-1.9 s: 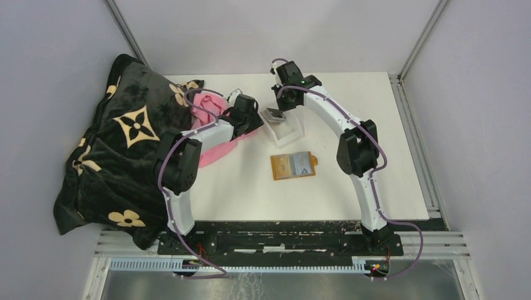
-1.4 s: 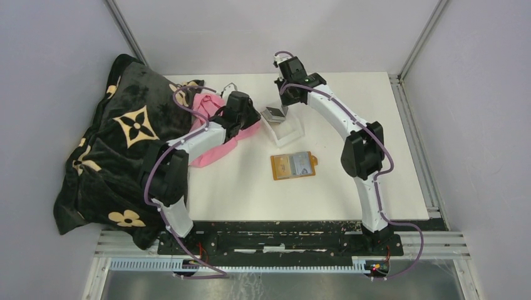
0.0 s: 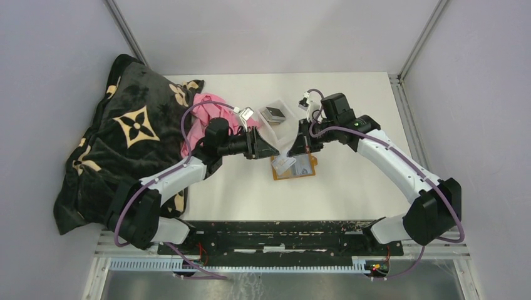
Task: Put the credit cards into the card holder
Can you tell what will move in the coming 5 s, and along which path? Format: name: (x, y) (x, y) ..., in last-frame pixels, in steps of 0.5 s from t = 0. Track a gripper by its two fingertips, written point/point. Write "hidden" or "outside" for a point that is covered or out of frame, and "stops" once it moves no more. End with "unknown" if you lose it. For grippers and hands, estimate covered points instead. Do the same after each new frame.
silver credit card: (283, 164) (280, 165) (280, 164) (280, 163) (279, 157) (281, 149) (283, 148) (286, 148) (294, 148) (304, 159) (305, 160)
robot's left gripper: (275, 152)/(279, 153) (277, 156)/(281, 157) (280, 158)/(280, 158) (279, 162)/(279, 162) (273, 149)/(273, 149) (277, 145)/(277, 145) (280, 145)/(280, 145) (282, 143)/(282, 143) (271, 156)/(275, 153) (270, 167)/(275, 164) (274, 170)/(279, 169)
robot's right gripper: (289, 154)/(289, 154) (285, 154)/(285, 154) (285, 151)/(285, 151) (284, 141)/(289, 142) (294, 144)/(300, 144) (289, 145)/(294, 146) (284, 144)/(288, 146) (283, 145)/(283, 146) (290, 147)/(290, 147) (305, 162)/(305, 162) (308, 162)/(308, 162)

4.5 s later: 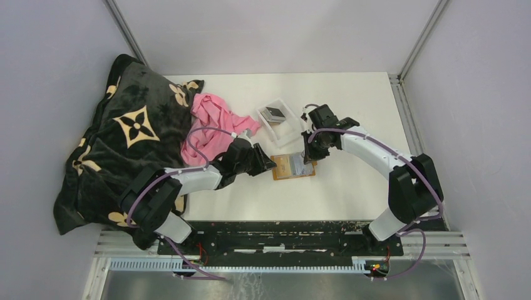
silver credit card: (304, 159) (305, 160) (305, 160) (305, 160) (305, 160) (305, 160) (303, 160) (301, 160) (299, 160) (294, 157) (292, 156)
robot's right gripper: (305, 162)/(305, 162) (308, 162)/(308, 162) (310, 158)/(310, 158) (312, 155)/(312, 155) (311, 158)/(311, 158) (311, 157)/(311, 157) (308, 157)/(308, 157) (305, 158)/(305, 158) (304, 159)/(304, 159) (293, 157)/(293, 157) (292, 157)/(292, 157)

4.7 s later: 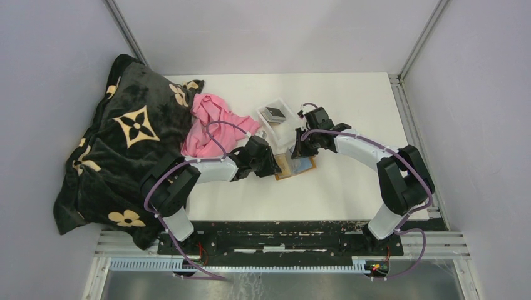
silver credit card: (292, 156) (292, 156) (290, 156) (294, 158) (293, 160) (291, 163) (291, 164) (291, 164) (291, 165) stops
robot's left gripper: (276, 172)/(280, 171) (279, 171)/(283, 170) (283, 172)/(288, 171) (275, 176)/(279, 175) (270, 175)/(276, 174) (266, 172)/(273, 170) (265, 176)/(271, 175) (266, 176)/(272, 175) (267, 177)/(273, 175) (267, 177)/(273, 176) (268, 178)/(269, 177)

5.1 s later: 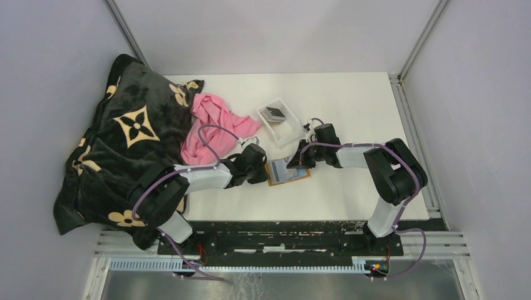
silver credit card: (287, 167) (286, 169) (287, 170) (287, 170) (288, 170) (293, 169) (295, 170) (296, 170) (298, 172) stops
tan card holder with blue sleeves: (289, 170) (289, 170) (290, 171) (291, 171) (293, 171) (298, 170) (300, 170) stops
robot's left gripper: (268, 178)/(268, 178) (268, 178)/(268, 178) (270, 177)/(270, 177) (271, 177)/(271, 177) (271, 176)/(271, 176) (276, 174)/(276, 174) stops
robot's right gripper: (288, 167)/(288, 167) (289, 169)/(289, 169) (290, 170)/(290, 170) (290, 170)/(290, 170) (288, 169)/(288, 169) (290, 167)/(296, 168) (292, 169)/(298, 169) (292, 169)/(299, 170) (297, 172)/(304, 172) (301, 171)/(309, 172) (306, 172)/(312, 173)

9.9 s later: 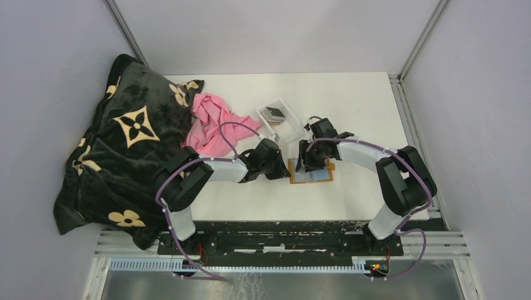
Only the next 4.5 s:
robot's left gripper: (289, 175)/(289, 175) (281, 176)/(283, 175) (262, 153)/(271, 151) (247, 149)/(257, 146) (251, 143)/(261, 139) (256, 137)/(265, 134) (259, 136)/(266, 134) stops
robot's right gripper: (296, 170)/(304, 170) (298, 150)/(307, 148) (286, 109)/(299, 105) (263, 108)/(277, 104) (262, 115)/(275, 111) (263, 112)/(275, 110) (268, 111)/(277, 110) (271, 112)/(278, 111) (268, 113)/(273, 112) (268, 113)/(272, 113)

